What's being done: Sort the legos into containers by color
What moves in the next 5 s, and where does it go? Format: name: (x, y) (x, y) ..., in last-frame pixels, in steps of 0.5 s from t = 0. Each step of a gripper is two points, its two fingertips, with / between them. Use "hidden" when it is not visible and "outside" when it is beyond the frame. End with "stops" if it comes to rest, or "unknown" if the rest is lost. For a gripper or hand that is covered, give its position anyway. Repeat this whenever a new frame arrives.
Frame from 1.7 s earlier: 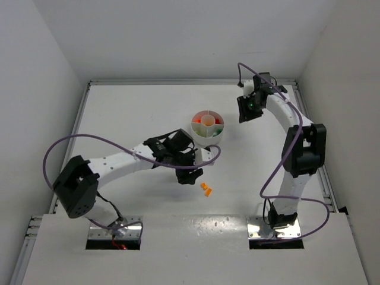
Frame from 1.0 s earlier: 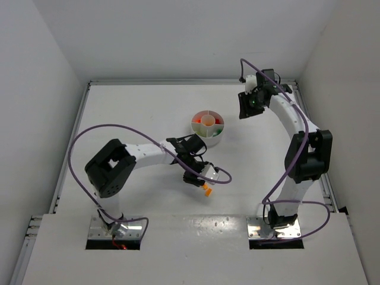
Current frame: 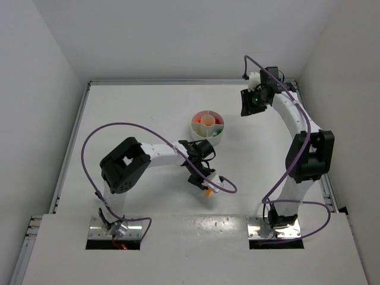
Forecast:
small orange lego piece: hidden hidden hidden (213, 111) (212, 116) (210, 121) (208, 124) stops
robot's left gripper: (207, 186)/(204, 190) (205, 177)/(203, 180) (216, 127)/(215, 130) (213, 112)/(214, 115) (211, 115)/(212, 118) (209, 113)/(210, 122) (174, 82)/(185, 92) (146, 99)/(160, 107) (133, 106)/(148, 114) (134, 107)/(148, 115) (139, 104)/(155, 109)
robot's right gripper: (242, 114)/(248, 113) (242, 111)/(248, 110) (241, 111)/(247, 109) (240, 111)/(246, 110) (240, 111)/(246, 110) (239, 112)/(245, 111) (219, 156)/(223, 150) (214, 197)/(205, 185) (212, 195)/(204, 188) (209, 194)/(207, 192) (190, 160)/(190, 157)

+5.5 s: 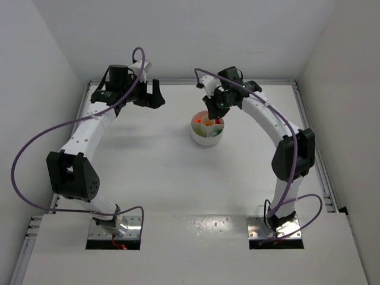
robot's left gripper: (147, 97)/(164, 101) (145, 97)/(163, 102) (143, 97)/(161, 102) (140, 99)/(158, 104) (110, 108)/(129, 107) (103, 133)/(124, 133) (115, 137)/(135, 138) (125, 141)/(145, 144) (123, 139)/(142, 141) stops
robot's right gripper: (210, 117)/(211, 115) (207, 120)/(209, 118) (207, 119)/(211, 115) (208, 117)/(216, 109) (256, 107)/(273, 103) (268, 125)/(289, 124) (267, 126)/(288, 128) (259, 135)/(279, 137) (248, 144)/(267, 142) stops

